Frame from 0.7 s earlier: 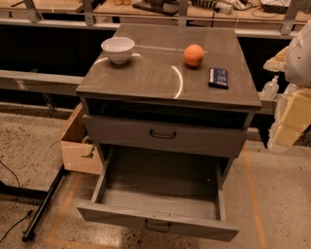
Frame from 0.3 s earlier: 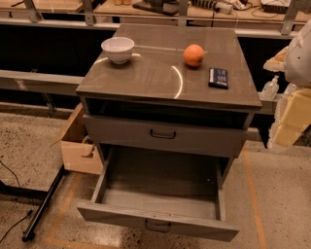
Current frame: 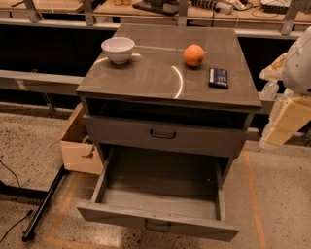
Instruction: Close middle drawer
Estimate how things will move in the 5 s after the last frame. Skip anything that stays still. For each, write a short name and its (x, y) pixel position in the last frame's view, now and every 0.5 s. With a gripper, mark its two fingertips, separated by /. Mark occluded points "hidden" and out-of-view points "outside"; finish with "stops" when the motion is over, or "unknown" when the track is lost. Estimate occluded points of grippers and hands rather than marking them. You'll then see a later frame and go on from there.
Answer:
robot gripper: (260, 75)/(263, 145) (243, 114)/(242, 143) (230, 134)/(229, 147) (221, 145)/(220, 154) (211, 157)/(210, 161) (215, 166)/(214, 171) (219, 179)/(218, 184) (220, 195)/(220, 200) (220, 207)/(220, 212) (218, 216)/(218, 220) (214, 226)/(214, 230)

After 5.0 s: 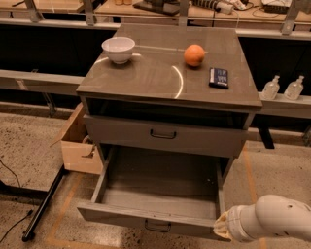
gray drawer with black handle: (161, 188) (161, 188) (161, 188) (161, 188) (161, 188) (162, 183) (162, 179) (163, 174) (163, 168) (164, 163) (165, 156)
robot gripper: (214, 226)/(214, 230) (207, 235)/(207, 240) (202, 237)/(202, 241) (199, 234)/(199, 238) (195, 232)/(195, 236) (193, 225)/(193, 229) (190, 218)/(189, 221) (186, 210)/(185, 214) (183, 204)/(182, 207) (180, 197)/(179, 200) (179, 186)/(178, 188)

